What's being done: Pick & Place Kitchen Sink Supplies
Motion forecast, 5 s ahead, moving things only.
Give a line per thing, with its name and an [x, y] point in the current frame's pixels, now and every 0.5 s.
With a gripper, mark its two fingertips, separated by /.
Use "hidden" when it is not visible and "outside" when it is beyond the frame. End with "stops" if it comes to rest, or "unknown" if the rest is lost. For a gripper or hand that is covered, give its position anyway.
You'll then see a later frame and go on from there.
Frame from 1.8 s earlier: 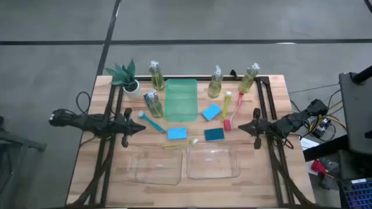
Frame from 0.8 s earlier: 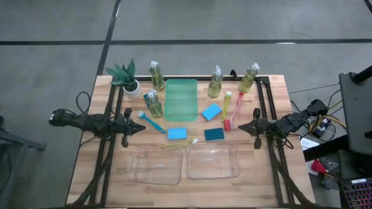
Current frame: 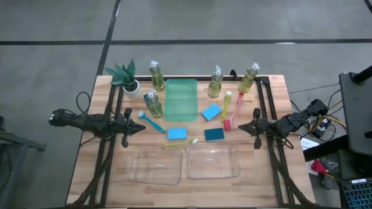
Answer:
robot's right gripper: [238, 127]/[238, 127] [238, 127]/[238, 127] [238, 125]/[238, 125] [238, 122]/[238, 122] [240, 114]/[239, 116] [237, 106]/[237, 109] [233, 113]/[240, 117] [234, 109]/[241, 112] [231, 112]/[239, 115] [231, 115]/[238, 117] [234, 117]/[236, 117]

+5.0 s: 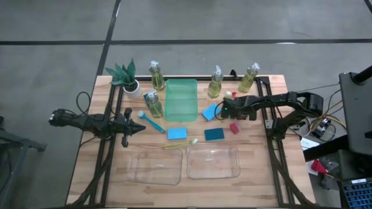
pink dish brush: [234, 114] [233, 116] [234, 117] [231, 117] [213, 113] [189, 106] [181, 101] [181, 99] stops
yellow dish brush: [226, 105] [223, 108] [222, 110] stops
robot's right gripper: [234, 117]/[236, 117] [233, 118]/[235, 118] [236, 119]/[237, 119] [231, 120]/[232, 120] [211, 114]/[212, 114] [185, 108]/[187, 108] [181, 103]/[182, 102] [184, 100]/[185, 100] stops

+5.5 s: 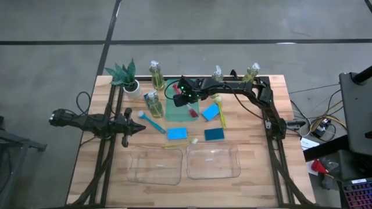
yellow dish brush: [221, 111] [221, 111] [221, 111] [221, 111] [221, 111] [221, 111] [221, 111] [219, 111] [211, 108] [193, 101] [181, 96]
robot's right gripper: [182, 102]/[185, 101] [183, 111]/[186, 110] [200, 116]/[206, 113] [217, 119]/[224, 116] [219, 118]/[227, 116] [218, 120]/[225, 118] [219, 121]/[224, 119] [220, 120]/[223, 119] [213, 120]/[215, 119] [192, 111]/[194, 110] [182, 108]/[184, 107]

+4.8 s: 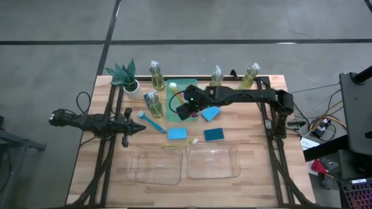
robot's right gripper: [182, 109]/[184, 108] [182, 106]/[185, 105] [188, 103]/[190, 102] [189, 102]/[192, 101] [189, 103]/[192, 101] [189, 103]/[192, 101] [186, 103]/[190, 100] [184, 116]/[186, 112] [185, 136]/[185, 133] [182, 143]/[181, 139] [183, 145]/[182, 141]

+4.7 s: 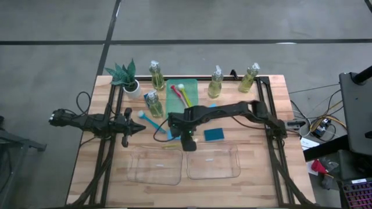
yellow dish brush: [182, 144] [182, 144] [182, 144] [182, 144] [182, 144] [182, 144] [182, 144] [183, 139] [186, 136] [188, 123] [185, 106]
robot's right gripper: [182, 144]/[181, 139] [183, 146]/[183, 142] [183, 146]/[182, 142] [184, 146]/[183, 142] [183, 147]/[183, 143] [184, 145]/[184, 141] [185, 143]/[185, 141] [185, 141]/[185, 140] [189, 137]/[189, 137] [187, 127]/[187, 127] [186, 109]/[186, 108]

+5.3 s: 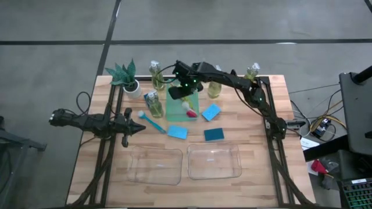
yellow dish brush: [179, 93] [184, 98] stops
robot's left gripper: [145, 129]/[145, 129] [145, 129]/[145, 129] [145, 129]/[145, 129] [145, 129]/[145, 129] [144, 121]/[144, 122] [141, 115]/[141, 115] [142, 115]/[141, 116] [136, 109]/[130, 111] [137, 118]/[137, 124] [145, 124]/[146, 132] [153, 127]/[151, 136]
robot's right gripper: [180, 97]/[180, 97] [186, 103]/[186, 103] [185, 102]/[187, 101] [180, 99]/[184, 97] [174, 98]/[177, 96] [176, 97]/[178, 96] [176, 98]/[177, 97] [176, 97]/[177, 96] [177, 93]/[178, 92] [178, 89]/[179, 89] [183, 85]/[183, 84]

